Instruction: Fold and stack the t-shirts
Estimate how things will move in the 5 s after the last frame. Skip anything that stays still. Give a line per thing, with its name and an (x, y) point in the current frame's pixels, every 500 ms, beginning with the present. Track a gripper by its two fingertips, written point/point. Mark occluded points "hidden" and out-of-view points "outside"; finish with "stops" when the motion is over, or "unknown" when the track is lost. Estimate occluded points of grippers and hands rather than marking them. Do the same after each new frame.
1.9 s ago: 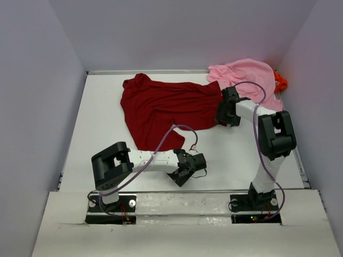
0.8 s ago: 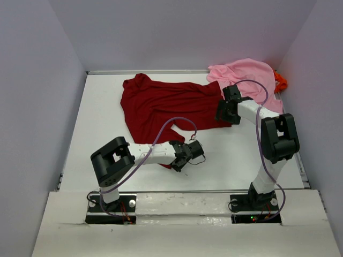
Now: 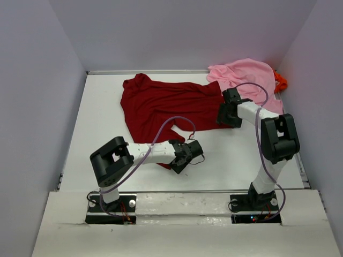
robot's left gripper: (166, 160)/(175, 168) (167, 161)/(175, 169) (167, 162)/(175, 171) (167, 162)/(176, 171) (167, 163)/(176, 171) (167, 163)/(176, 172) (166, 164)/(174, 173) (162, 165)/(170, 174) (162, 165)/(170, 173) (170, 165)/(170, 165) (167, 159)/(167, 159)
robot's right gripper: (220, 124)/(233, 127) (223, 126)/(236, 129) (225, 125)/(236, 127) (225, 123)/(236, 125) (225, 123)/(237, 125) (227, 126)/(233, 127) (228, 125)/(228, 125) (227, 125)/(227, 125) (225, 124)/(225, 124) (224, 122)/(224, 122) (226, 118)/(226, 118)

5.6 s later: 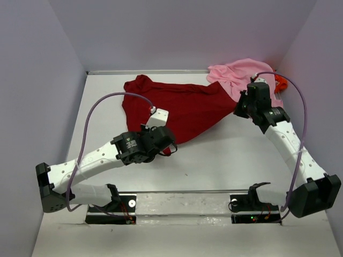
dark red t-shirt: (171, 111) (174, 114) (177, 117) (179, 120) (178, 112) (169, 89) (149, 97) (163, 112) (160, 116) (159, 109) (166, 100)
robot's left gripper: (150, 139)/(150, 139) (132, 128)/(132, 128) (128, 124)/(128, 124) (124, 112)/(124, 112) (123, 82)/(123, 82) (88, 50)/(88, 50) (37, 60)/(37, 60) (59, 60)/(59, 60) (69, 44)/(69, 44) (115, 49)/(115, 49) (117, 46)/(117, 46)
robot's right gripper: (235, 109)/(235, 109) (248, 118)/(248, 118) (243, 124)/(243, 124) (238, 118)/(238, 118) (233, 88)/(233, 88) (243, 46)/(243, 46) (256, 40)/(256, 40) (272, 51)/(272, 51) (222, 52)/(222, 52) (224, 48)/(224, 48) (223, 47)/(223, 47)

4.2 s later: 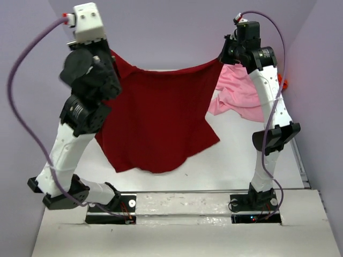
dark red t-shirt: (154, 117) (162, 104) (166, 103) (164, 100) (170, 97) (176, 111) (179, 123) (163, 123) (154, 123) (158, 118) (167, 111)
robot's left gripper: (90, 36)/(90, 36) (117, 52)/(117, 52) (124, 57)/(124, 57) (122, 47)/(122, 47) (114, 48)/(114, 48) (77, 67)/(77, 67) (100, 72)/(100, 72) (91, 73)/(91, 73) (68, 85)/(68, 85) (81, 78)/(81, 78) (59, 87)/(59, 87)
robot's right gripper: (219, 57)/(219, 57) (224, 48)/(224, 48) (217, 57)/(217, 57) (217, 56)/(217, 56) (230, 35)/(230, 35) (252, 48)/(252, 48) (258, 62)/(258, 62) (212, 59)/(212, 59) (195, 68)/(195, 68) (264, 52)/(264, 52) (272, 60)/(272, 60)

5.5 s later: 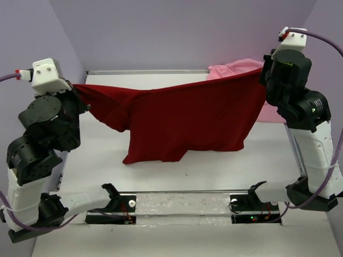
dark red t-shirt: (179, 116) (180, 115) (180, 106) (180, 97) (178, 100) (175, 111) (171, 121) (169, 92) (175, 112) (178, 134) (164, 116)
robot's left gripper: (76, 84)/(76, 84) (98, 67)/(98, 67) (107, 57)/(107, 57) (115, 56)/(115, 56) (65, 79)/(65, 79) (93, 50)/(93, 50) (124, 51)/(124, 51) (86, 57)/(86, 57) (63, 72)/(63, 72) (120, 48)/(120, 48) (122, 63)/(122, 63)
robot's right gripper: (271, 64)/(271, 64) (254, 56)/(254, 56) (235, 52)/(235, 52) (235, 49)/(235, 49) (286, 62)/(286, 62) (256, 45)/(256, 45) (226, 47)/(226, 47) (251, 44)/(251, 44) (294, 54)/(294, 54) (223, 50)/(223, 50) (215, 60)/(215, 60)

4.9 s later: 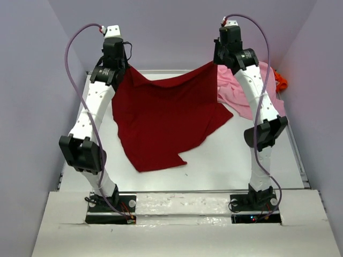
dark red t-shirt: (164, 116) (165, 118) (165, 118) (165, 118) (165, 118) (165, 118) (165, 119) (168, 120) (171, 122) stops
robot's left gripper: (119, 61)/(119, 61) (124, 82)/(139, 81) (133, 84)/(151, 84) (137, 115)/(156, 115) (137, 120)/(156, 120) (137, 120)/(156, 121) (138, 120)/(157, 122) (141, 119)/(160, 122) (155, 130)/(172, 135) (165, 144)/(181, 150) (174, 169)/(189, 178)
robot's right gripper: (218, 57)/(218, 57) (200, 72)/(212, 72) (208, 87)/(222, 87) (213, 103)/(225, 104) (222, 107)/(234, 110) (221, 112)/(233, 115) (228, 116)/(228, 116) (238, 112)/(238, 112) (242, 116)/(242, 116) (238, 127)/(238, 127) (235, 124)/(235, 124)

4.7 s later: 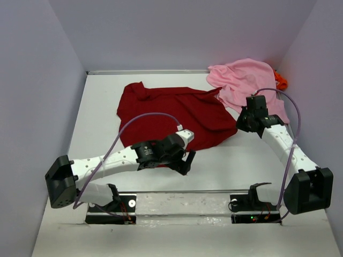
dark red t-shirt: (171, 123) (171, 123) (171, 123) (171, 123) (170, 123) (167, 125) (164, 126) (165, 126) (167, 126) stops
robot's left gripper: (174, 159)/(189, 168) (170, 170)/(186, 179) (167, 162)/(184, 167) (180, 163)/(191, 166) (178, 165)/(178, 165) (161, 150)/(161, 150) (162, 142)/(162, 142) (172, 151)/(172, 151) (164, 135)/(178, 141) (169, 156)/(183, 164) (165, 164)/(178, 171)
robot's right gripper: (237, 126)/(237, 126) (234, 124)/(234, 124) (232, 124)/(232, 124) (229, 124)/(229, 124) (228, 124)/(228, 124) (228, 124)/(228, 124) (227, 119)/(227, 119) (226, 119)/(226, 119) (223, 120)/(227, 122) stops

